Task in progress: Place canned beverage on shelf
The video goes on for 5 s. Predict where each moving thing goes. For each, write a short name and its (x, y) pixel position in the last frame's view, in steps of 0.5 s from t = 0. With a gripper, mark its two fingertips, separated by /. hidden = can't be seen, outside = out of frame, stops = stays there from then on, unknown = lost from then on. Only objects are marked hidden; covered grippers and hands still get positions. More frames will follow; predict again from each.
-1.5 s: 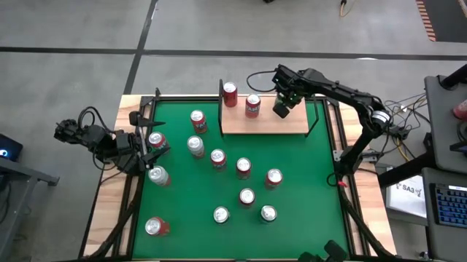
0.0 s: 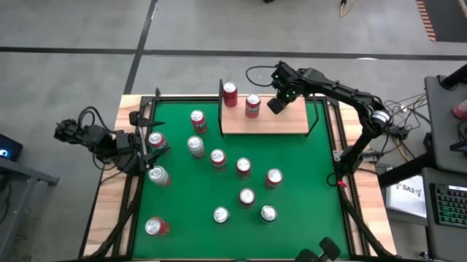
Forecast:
robot's left gripper: (166, 125)/(171, 148) (166, 125)/(171, 148) (166, 125)/(171, 148) (167, 129)/(170, 153) (182, 137)/(183, 161) (189, 135)/(194, 154) (196, 141)/(201, 159) (194, 136)/(202, 153) (192, 131)/(201, 147) (193, 133)/(202, 148) (194, 136)/(203, 150)
robot's right gripper: (281, 100)/(281, 99) (282, 100)/(282, 99) (273, 91)/(273, 91) (267, 90)/(267, 90) (258, 120)/(258, 119) (252, 152)/(252, 151) (249, 160)/(249, 159) stops

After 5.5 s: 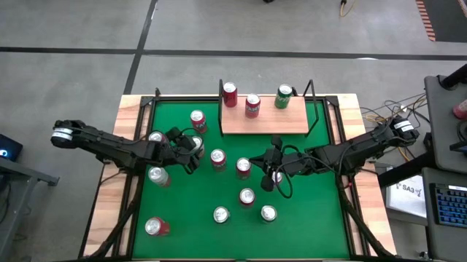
silver can: (196, 147) (196, 146) (198, 138) (209, 135) (226, 138) (238, 140) (245, 142) (247, 141) (248, 138) (251, 130) (262, 124)
robot's left gripper: (195, 138)/(202, 149) (195, 136)/(202, 147) (197, 127)/(203, 140) (205, 123)/(211, 138) (226, 125)/(230, 141) (238, 127)/(242, 144) (245, 130)/(248, 147) (247, 129)/(250, 147) (244, 126)/(248, 147) (230, 121)/(234, 142) (220, 124)/(224, 145)
robot's right gripper: (249, 160)/(249, 160) (249, 160)/(249, 160) (250, 159)/(250, 159) (255, 156)/(255, 155) (254, 156)/(256, 150) (249, 157)/(256, 139) (243, 155)/(250, 136) (244, 150)/(249, 136) (244, 148)/(250, 134) (247, 137)/(254, 125) (257, 130)/(265, 120)

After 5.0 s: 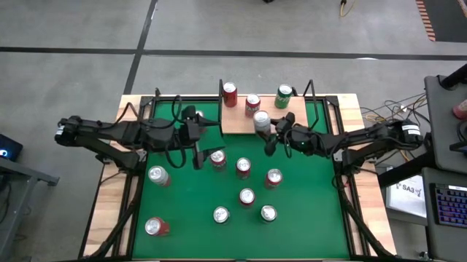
silver can: (262, 124) (269, 118) (274, 119) (279, 120) (281, 120) (276, 120) (272, 121) stops
robot's right gripper: (257, 130)/(265, 120) (263, 123)/(272, 114) (269, 123)/(278, 116) (275, 124)/(285, 117) (277, 123)/(287, 116) (273, 120)/(283, 113) (265, 124)/(275, 118) (262, 124)/(272, 117) stops

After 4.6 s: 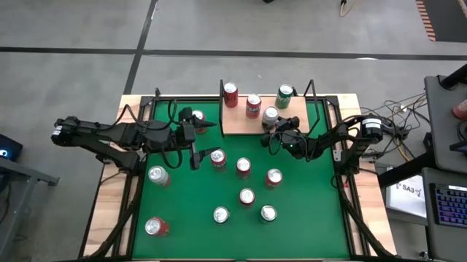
robot's left gripper: (216, 125)/(220, 146) (216, 125)/(220, 146) (215, 126)/(218, 148) (208, 131)/(211, 151) (200, 128)/(205, 148) (200, 128)/(205, 148) (198, 124)/(204, 143) (194, 120)/(202, 139) stops
robot's right gripper: (262, 122)/(274, 115) (261, 122)/(274, 115) (265, 115)/(278, 108) (264, 119)/(274, 110) (269, 123)/(271, 121) (276, 132)/(276, 132) (277, 120)/(277, 120) (273, 120)/(273, 120) (275, 116)/(275, 116) stops

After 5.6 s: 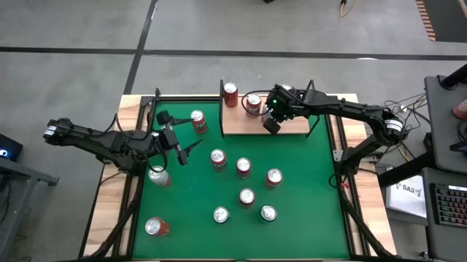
robot's left gripper: (194, 120)/(202, 139) (194, 120)/(202, 139) (194, 120)/(202, 139) (194, 120)/(202, 139) (194, 120)/(202, 139) (194, 120)/(202, 139) (194, 120)/(202, 139) (194, 120)/(202, 139) (199, 130)/(204, 149) (205, 142)/(208, 160) (211, 157)/(213, 174)
robot's right gripper: (273, 113)/(273, 113) (273, 110)/(273, 110) (272, 111)/(272, 111) (272, 113)/(272, 113) (271, 109)/(271, 109) (271, 110)/(271, 110) (269, 112)/(269, 112) (270, 116)/(270, 116) (270, 118)/(270, 118) (267, 134)/(267, 134) (261, 151)/(261, 151)

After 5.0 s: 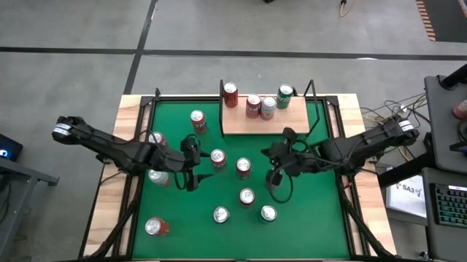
red can: (218, 160) (218, 160) (218, 160) (218, 160) (218, 160) (218, 160) (218, 160) (218, 160) (219, 161) (220, 160) (225, 152)
robot's left gripper: (211, 157)/(213, 174) (216, 163)/(217, 181) (217, 158)/(219, 175) (217, 151)/(220, 169) (217, 148)/(220, 164) (216, 148)/(220, 165) (216, 148)/(220, 164) (216, 149)/(220, 164) (221, 151)/(225, 167) (221, 152)/(224, 165) (221, 144)/(225, 158)
robot's right gripper: (261, 151)/(261, 151) (256, 161)/(256, 161) stops

